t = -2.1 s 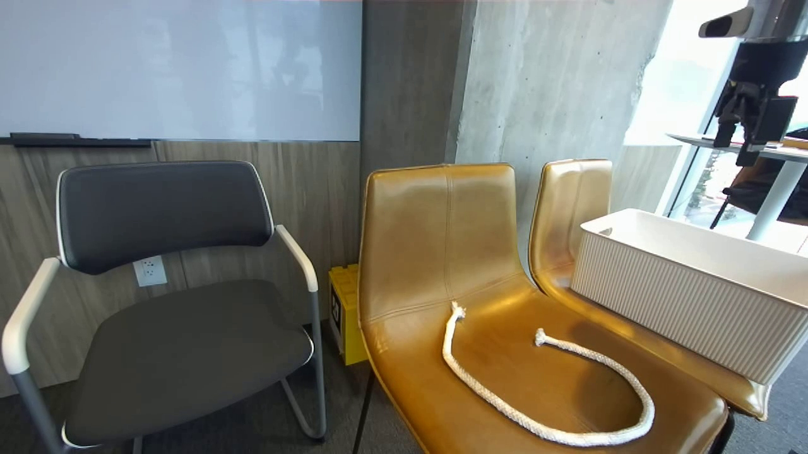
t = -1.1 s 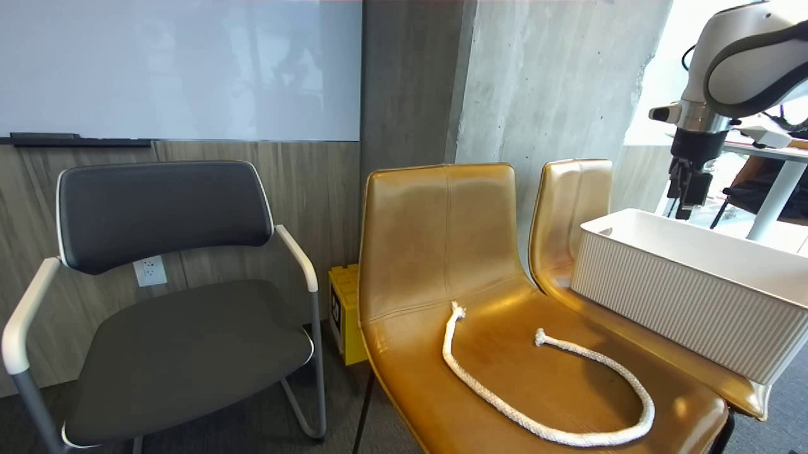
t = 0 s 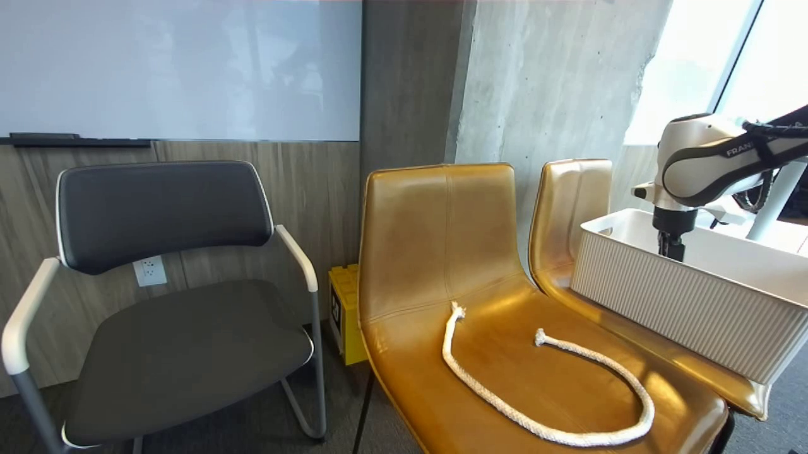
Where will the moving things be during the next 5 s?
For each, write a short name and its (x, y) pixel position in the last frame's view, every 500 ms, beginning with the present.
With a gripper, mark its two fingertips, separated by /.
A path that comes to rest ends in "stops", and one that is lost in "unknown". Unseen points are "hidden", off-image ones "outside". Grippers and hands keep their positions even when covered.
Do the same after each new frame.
thin white rope: hidden hidden hidden hidden hidden hidden hidden (632, 217) (549, 187) (493, 214) (437, 242)
gripper: (664, 261)/(669, 281) (661, 276)/(665, 296) (660, 286)/(664, 302) (662, 292)/(663, 296) (665, 297)/(665, 297) (667, 272)/(667, 272) (670, 260)/(670, 260) (647, 175)/(647, 175) (559, 118)/(559, 118) (459, 130)/(459, 130) (403, 164)/(403, 164)

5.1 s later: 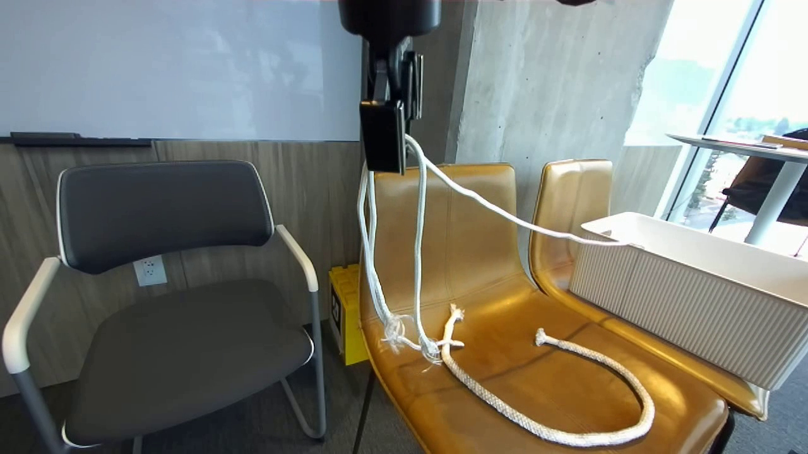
thin white rope: (429, 246) (456, 266) (483, 285) (508, 306) (512, 332) (508, 332) (509, 331) (508, 331) (507, 330) (504, 325) (501, 320)
gripper: (401, 166)/(401, 166) (435, 162)/(435, 162) (490, 187)/(490, 187) (526, 245)/(526, 245) (566, 252)/(567, 265) (589, 235)/(611, 270) (601, 227)/(633, 260) (601, 241)/(634, 270) (602, 257)/(615, 269) (579, 246)/(580, 247) (519, 259)/(521, 261)

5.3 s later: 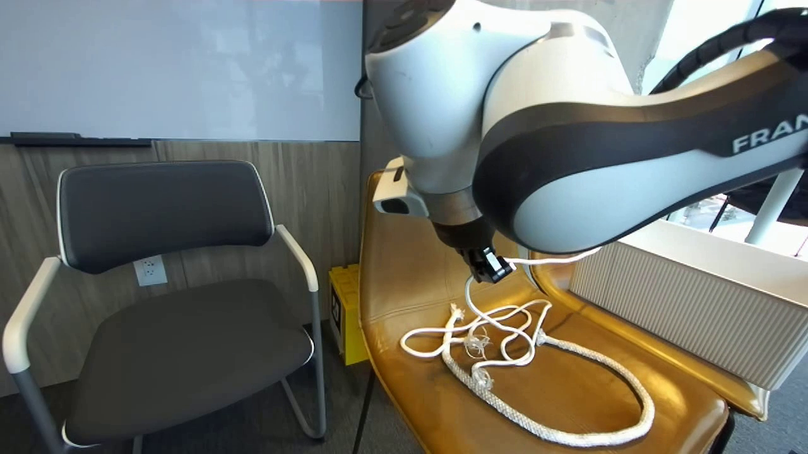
thin white rope: (500, 318) (494, 315) (494, 318) (495, 327) (495, 330) (495, 330) (495, 330) (495, 330) (487, 335) (483, 340) (481, 342)
gripper: (480, 272)/(482, 274) (456, 266)/(457, 268) (445, 277)/(446, 279) (486, 289)/(495, 302) (538, 273)/(561, 299) (560, 246)/(589, 272) (568, 245)/(592, 264) (576, 254)/(582, 259) (552, 276)/(553, 277) (516, 297)/(517, 299) (509, 299)/(521, 310)

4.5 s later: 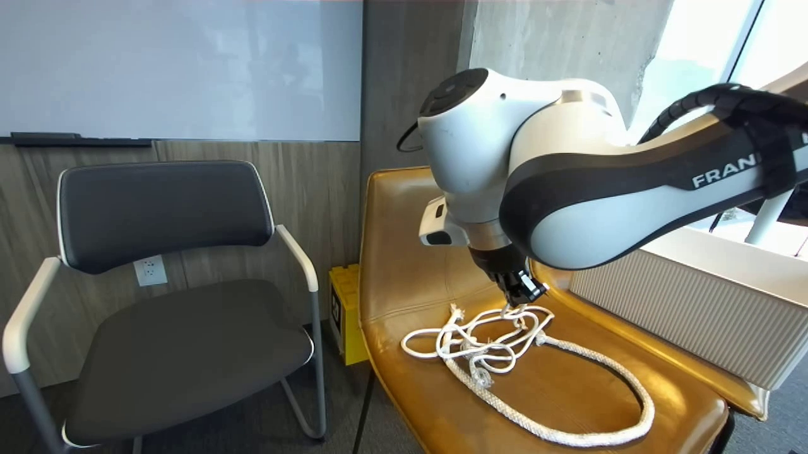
gripper: (514, 299)/(516, 300) (509, 298)/(523, 310) (521, 258)/(549, 284) (590, 227)/(627, 254) (653, 209)/(691, 237) (666, 191)/(706, 210) (662, 189)/(702, 207) (665, 194)/(705, 212) (670, 226)/(709, 244) (675, 255)/(711, 276) (673, 282)/(701, 307)

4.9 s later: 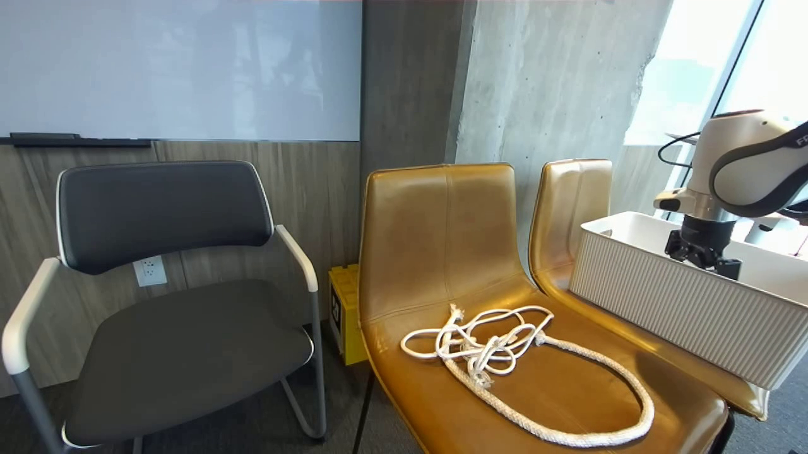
gripper: (676, 278)/(707, 302) (665, 271)/(687, 299) (652, 272)/(669, 300) (639, 257)/(653, 283) (645, 266)/(658, 290) (649, 274)/(661, 296) (639, 280)/(652, 302) (637, 285)/(647, 305) (639, 289)/(643, 297) (642, 289)/(644, 293) (649, 255)/(651, 259)

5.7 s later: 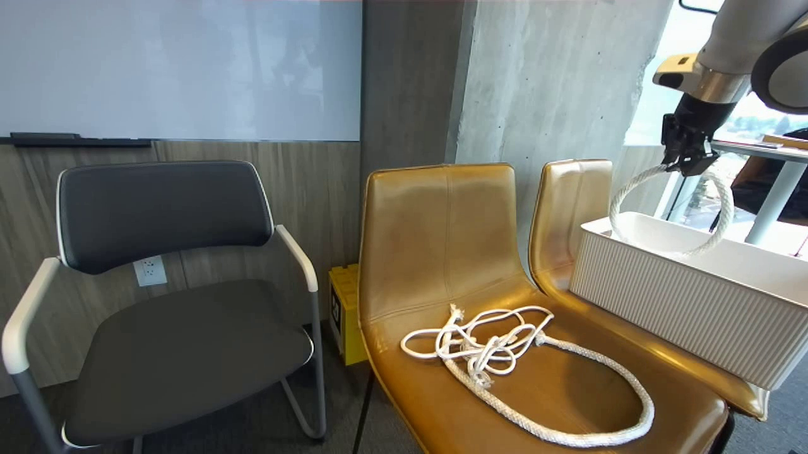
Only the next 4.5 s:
thick white rope loop: (672, 212) (637, 242) (603, 272) (563, 325) (523, 372) stops
gripper: (665, 168)/(670, 173) (656, 116)/(661, 124) (605, 171)/(611, 182) (570, 265)/(576, 277) (546, 291)/(564, 324) (557, 292)/(595, 344) (590, 271)/(636, 317) (633, 224)/(683, 263) (650, 210)/(705, 247) (666, 209)/(722, 244)

